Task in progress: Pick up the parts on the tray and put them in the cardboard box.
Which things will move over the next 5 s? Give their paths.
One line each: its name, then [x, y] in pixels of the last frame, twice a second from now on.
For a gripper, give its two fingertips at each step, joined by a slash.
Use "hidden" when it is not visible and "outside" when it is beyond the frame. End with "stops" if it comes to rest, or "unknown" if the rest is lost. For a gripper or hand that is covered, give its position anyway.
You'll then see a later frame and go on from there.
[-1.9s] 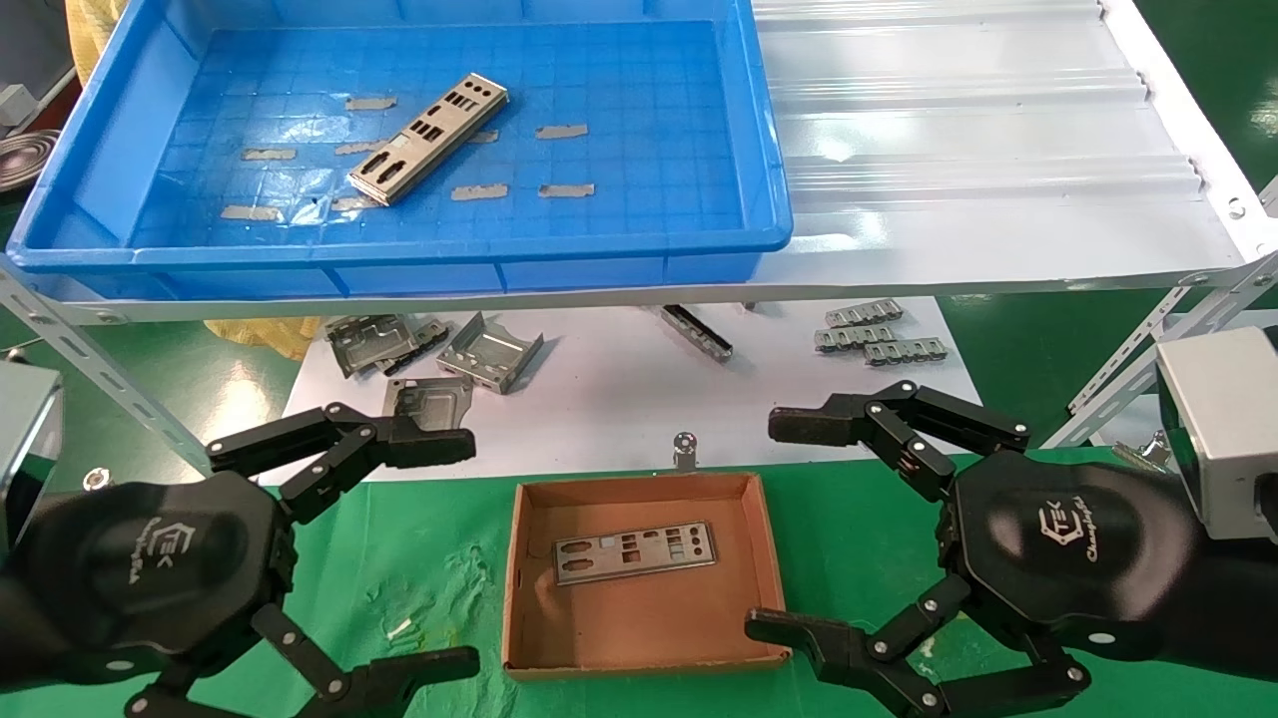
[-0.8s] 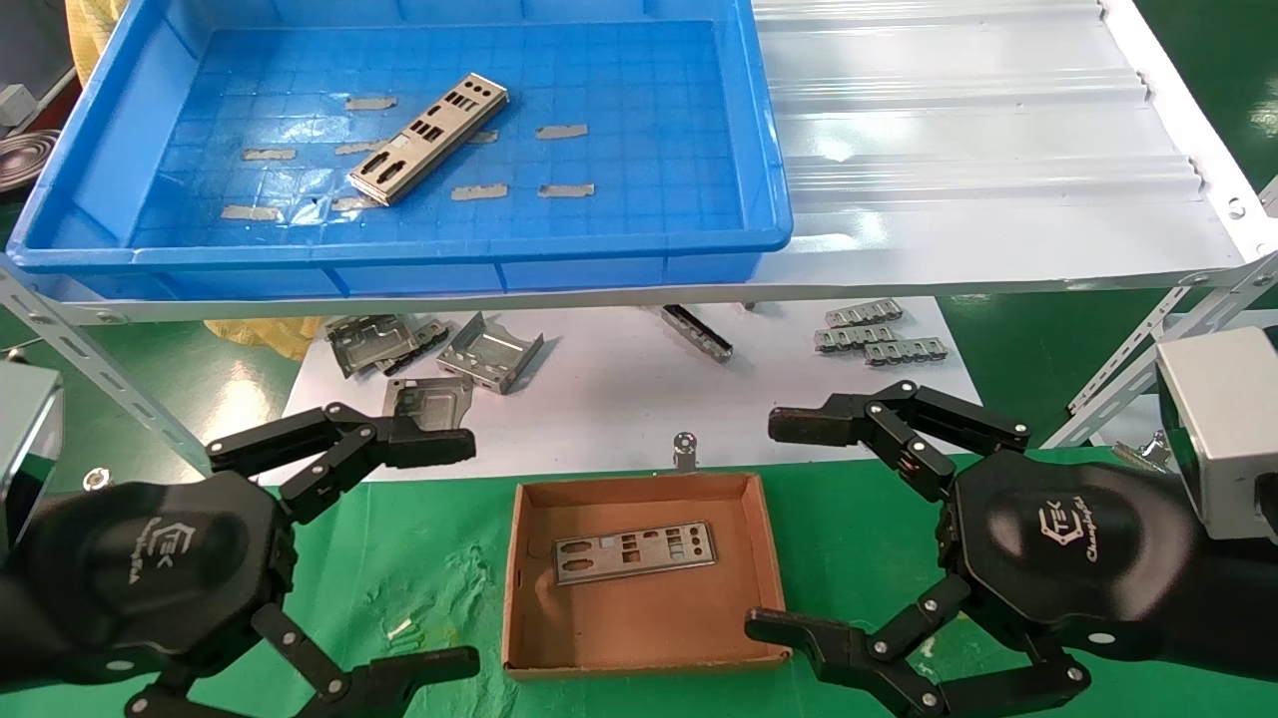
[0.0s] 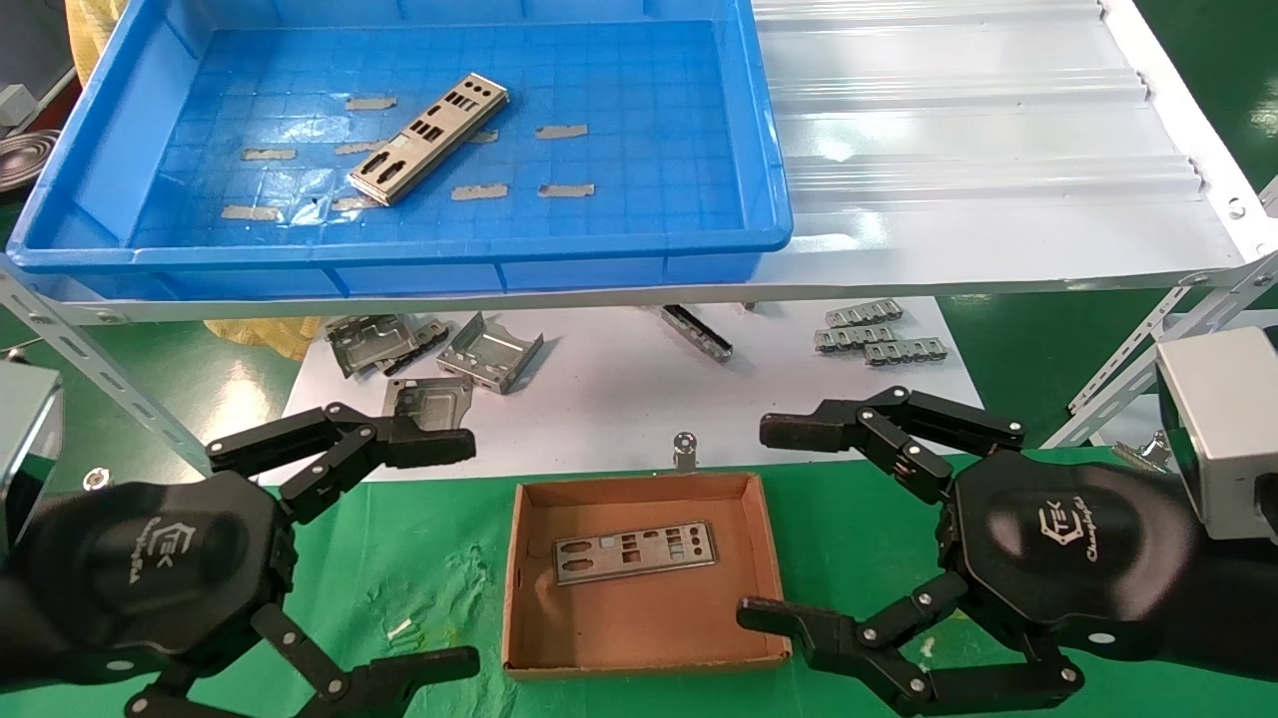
robot's left gripper: [462, 641]/[461, 468] [462, 641]/[461, 468] [462, 641]/[461, 468] [462, 641]/[461, 468] [486, 500]/[473, 351] [559, 149]/[513, 69] [544, 80]/[482, 29] [513, 115]/[452, 64] [488, 122]/[426, 75] [486, 133]/[434, 94] [474, 128]/[442, 103]
robot's right gripper: [753, 621]/[762, 432] [735, 583]/[743, 456] [724, 539]/[728, 490] [724, 519]/[724, 508] [724, 519]/[724, 509] [724, 519]/[724, 509] [723, 520]/[725, 507] [725, 544]/[729, 485] [738, 591]/[747, 450] [755, 624]/[764, 431] [759, 630]/[767, 428]

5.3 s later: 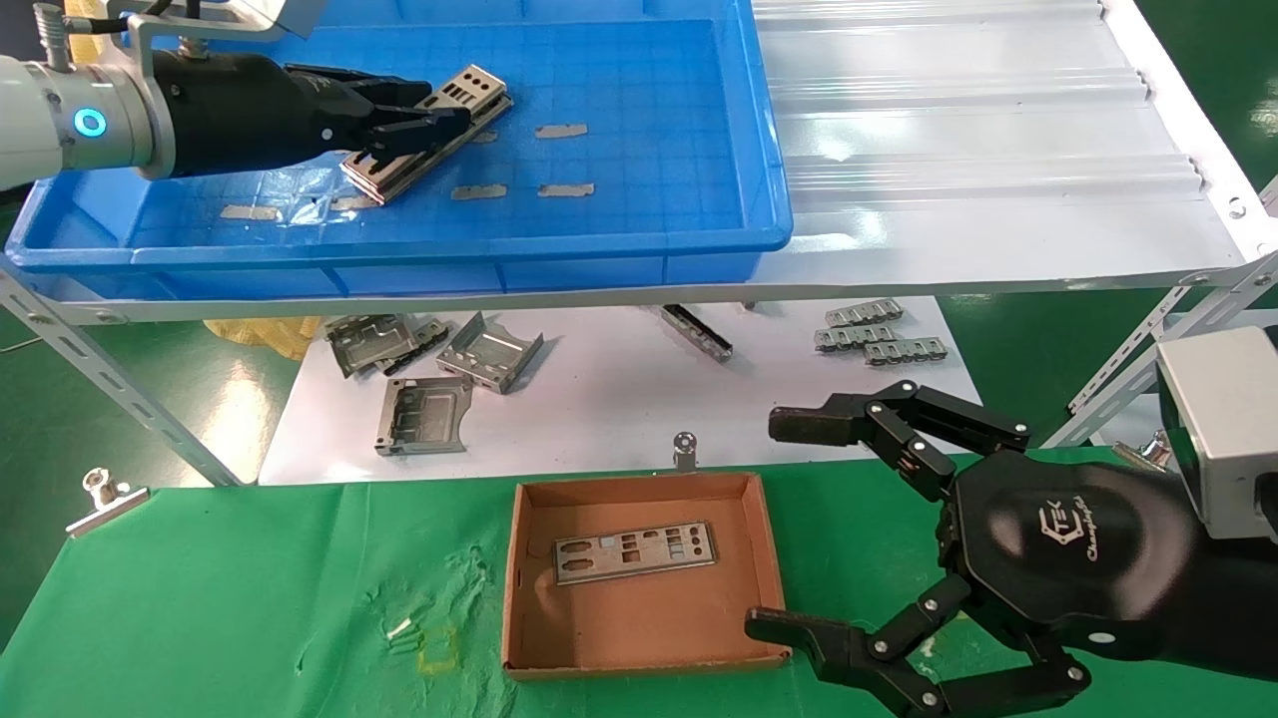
metal I/O shield plate: [423, 126] [417, 116] [423, 126] [426, 136] [427, 140] [427, 139] [423, 125] [414, 77] [446, 102] [531, 271] [617, 441]
robot's left gripper: [464, 115]/[440, 96] [460, 108]/[436, 90] [463, 116]/[440, 98] [467, 124]/[443, 106] [474, 125]/[439, 99] [474, 125]/[439, 98] [464, 113]/[441, 95] [458, 57]/[436, 40] [506, 35]/[487, 11] [580, 202]/[572, 166] [644, 467]/[643, 429]

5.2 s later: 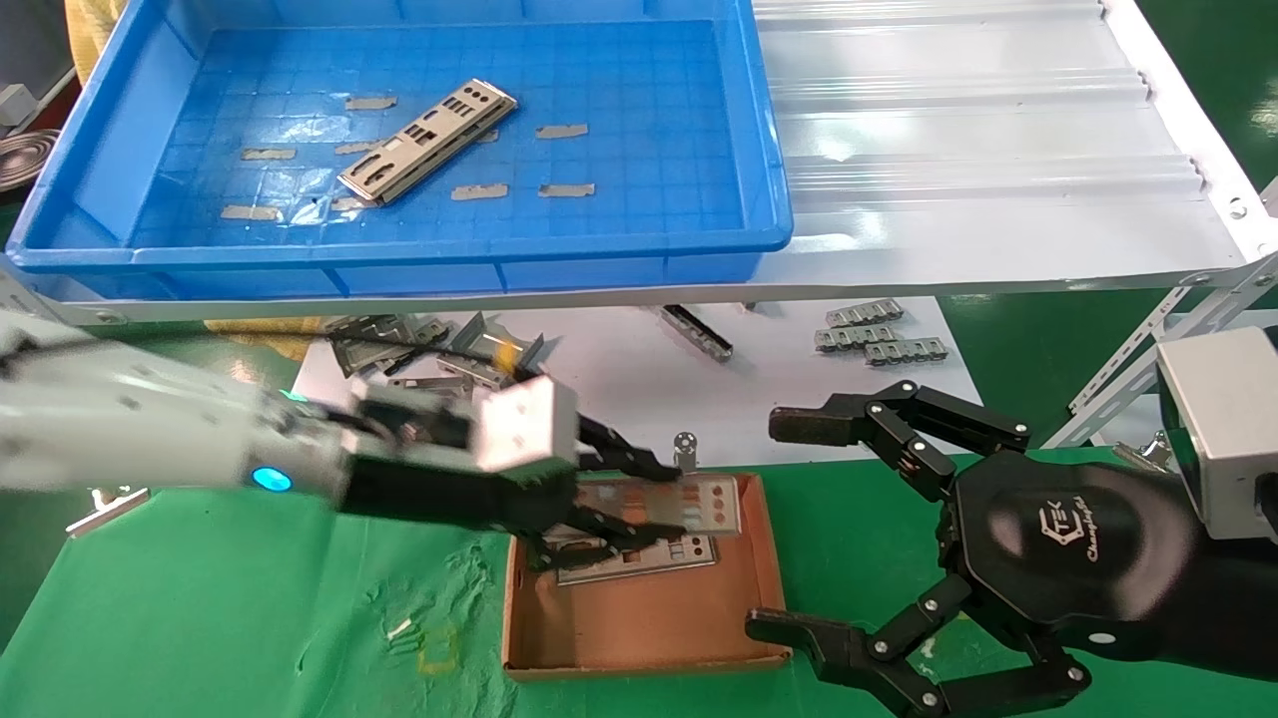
metal I/O shield plate: [651, 509] [657, 548] [649, 556] stops
robot's left gripper: [670, 511]/[670, 476] [689, 555]/[689, 524] [681, 559]/[679, 525] [684, 579]/[679, 519] [679, 610]/[669, 517] [667, 598]/[653, 496] [628, 567]/[610, 461] [571, 557]/[554, 438] [505, 587]/[495, 443] [456, 652]/[457, 473] [458, 649]/[458, 471]

